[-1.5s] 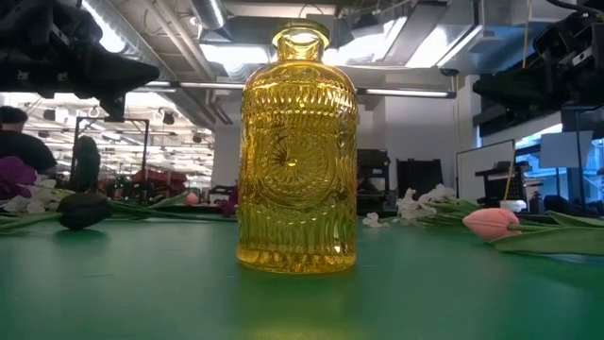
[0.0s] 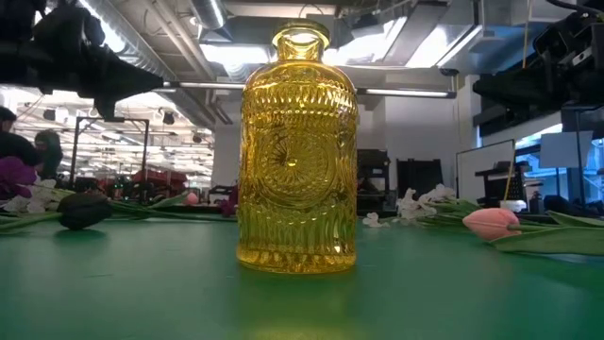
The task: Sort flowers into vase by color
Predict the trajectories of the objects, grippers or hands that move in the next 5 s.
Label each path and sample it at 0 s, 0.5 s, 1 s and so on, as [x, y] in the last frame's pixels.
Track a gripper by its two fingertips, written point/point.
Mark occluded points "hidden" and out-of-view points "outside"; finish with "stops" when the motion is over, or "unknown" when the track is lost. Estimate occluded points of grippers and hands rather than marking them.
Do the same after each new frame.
purple flower stem: [13, 178] [13, 178] [13, 178] [13, 178] [13, 178] [13, 178] [13, 178] [13, 178] [15, 180] [20, 184] [34, 150]
robot's left gripper: [162, 80]/[162, 79] [174, 46]/[174, 44] [74, 77]/[75, 75] outside/[0, 72] outside outside outside outside outside outside outside

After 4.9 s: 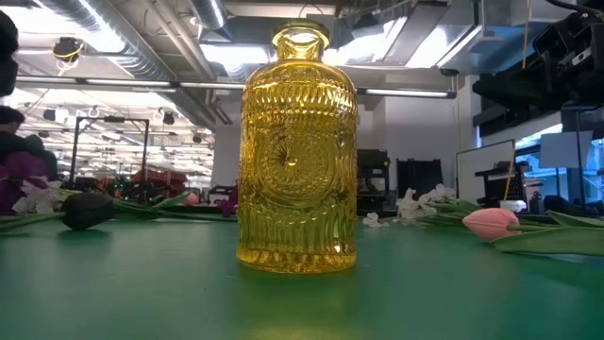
purple flower stem: [18, 181] [99, 24] hidden hidden [300, 16] [302, 31] [305, 43] [319, 47] stops
robot's left gripper: outside outside outside outside outside [289, 16]/[289, 15] [284, 28]/[288, 22] [240, 1]/outside [141, 101]/[145, 98] [128, 149]/[125, 162] [120, 186]/[120, 193]
robot's right gripper: [476, 89]/[475, 91] [476, 89]/[475, 91] [476, 89]/[475, 91] [476, 89]/[475, 91] [476, 89]/[475, 91] [476, 89]/[475, 91] [476, 89]/[474, 91] [477, 88]/[475, 90] [477, 65]/[476, 67] [480, 47]/[478, 49] [480, 55]/[478, 57]

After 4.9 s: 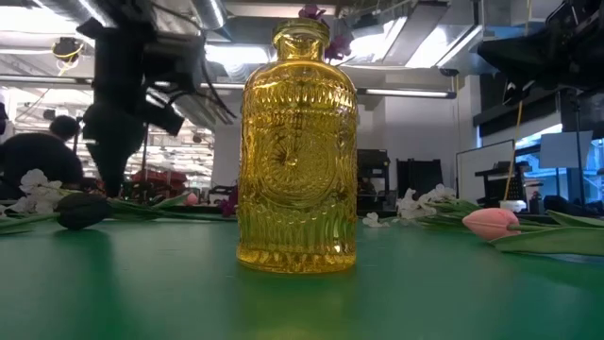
white flower stem: [87, 202] [87, 202] [75, 204] [66, 195] [61, 150] [73, 46] [110, 17] [231, 9] hidden hidden hidden
robot's left gripper: [118, 185]/[117, 193] [120, 190]/[122, 196] [112, 212]/[116, 217] [106, 210]/[109, 213] [117, 153]/[117, 153] [124, 50]/[124, 50] [84, 14]/[84, 13] outside outside outside outside
robot's right gripper: [480, 51]/[478, 53] [480, 53]/[479, 55] [480, 53]/[479, 55] [479, 53]/[477, 56] outside outside outside outside outside outside outside

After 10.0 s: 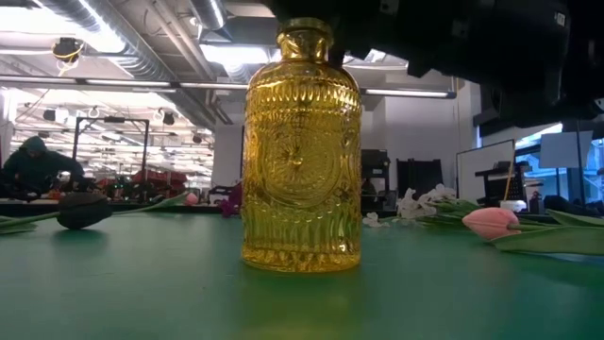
yellow glass vase: [302, 156] [290, 156] [289, 156] [289, 156] [289, 156] [289, 156] [290, 156] [304, 157] [316, 157] [328, 157] [317, 162]
purple flower stem: hidden hidden [321, 47] [321, 47] [321, 47] [321, 47] [321, 47] [320, 48] [313, 50] [306, 52] [304, 53]
white flower stem: hidden hidden hidden hidden hidden [281, 38] [285, 41] [298, 47] [308, 53] [317, 60] [312, 69]

